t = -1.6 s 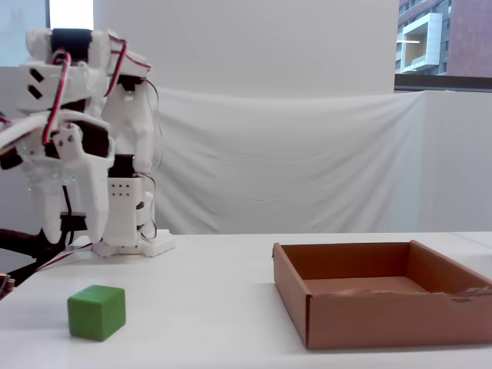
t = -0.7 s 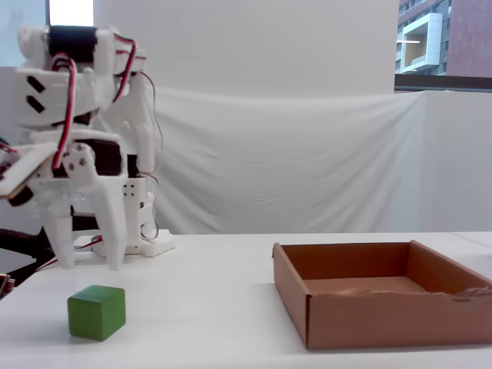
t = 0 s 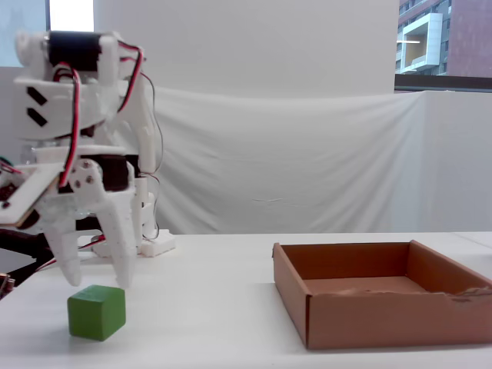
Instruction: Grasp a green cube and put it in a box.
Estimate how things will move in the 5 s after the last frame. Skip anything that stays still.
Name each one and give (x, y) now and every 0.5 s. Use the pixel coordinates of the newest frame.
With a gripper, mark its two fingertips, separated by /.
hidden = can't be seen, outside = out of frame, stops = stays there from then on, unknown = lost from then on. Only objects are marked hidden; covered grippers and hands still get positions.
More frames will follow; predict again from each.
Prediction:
green cube: (97, 312) (97, 313) (98, 313) (97, 313) (113, 293) (155, 247) (215, 224) (281, 208) (293, 226) (306, 244) (318, 262)
white robot gripper: (75, 284)/(125, 287) (75, 294)/(123, 297) (75, 303)/(121, 308) (74, 310)/(118, 318) (91, 292)/(131, 298) (134, 246)/(176, 248) (195, 226)/(238, 224) (261, 212)/(304, 205) (274, 230)/(316, 224) (287, 248)/(327, 244) (301, 266)/(338, 263)

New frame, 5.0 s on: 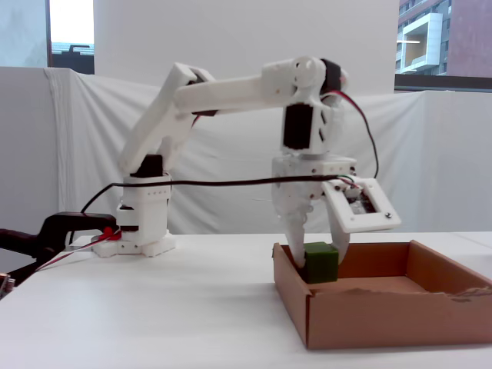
green cube: (318, 262) (318, 268) (318, 273) (317, 278) stops
white robot gripper: (301, 266)/(338, 263) (287, 248)/(329, 244) (274, 229)/(320, 224) (261, 211)/(311, 205) (151, 183)/(196, 164) (119, 197)/(166, 181) (106, 220)/(158, 212) (96, 242)/(151, 239) (98, 255)/(152, 248) (102, 261)/(150, 255) (106, 262)/(152, 256)

